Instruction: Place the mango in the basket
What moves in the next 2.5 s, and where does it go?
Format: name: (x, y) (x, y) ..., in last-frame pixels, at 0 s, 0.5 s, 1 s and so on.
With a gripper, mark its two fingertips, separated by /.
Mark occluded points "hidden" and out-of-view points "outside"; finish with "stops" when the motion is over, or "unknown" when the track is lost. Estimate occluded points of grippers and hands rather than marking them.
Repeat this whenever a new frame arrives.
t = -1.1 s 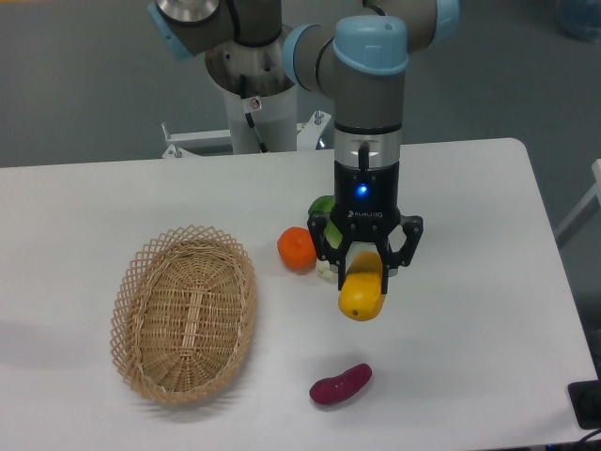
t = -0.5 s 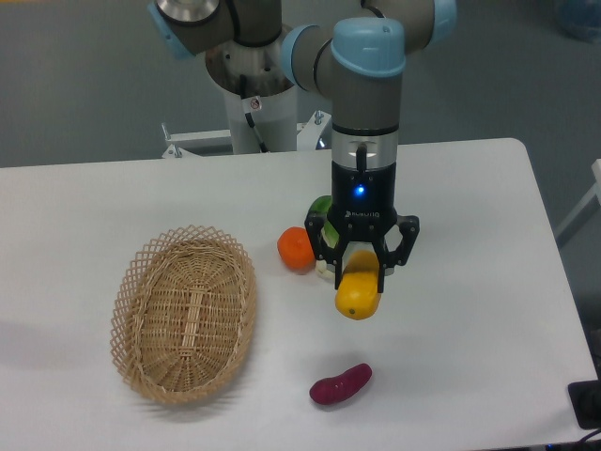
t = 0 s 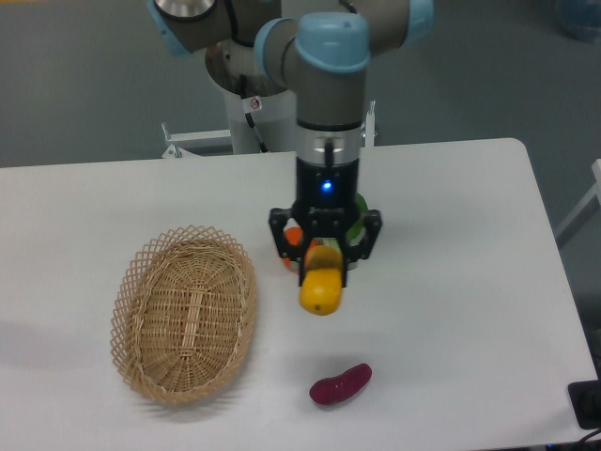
yellow mango: (321, 280) (243, 288) (191, 303) (180, 307) (183, 311) (188, 314)
gripper: (341, 283)/(310, 282) (262, 291)/(233, 290) (204, 306)/(177, 304) (196, 306)/(169, 303) (203, 307)/(167, 304) (217, 309)/(167, 305)

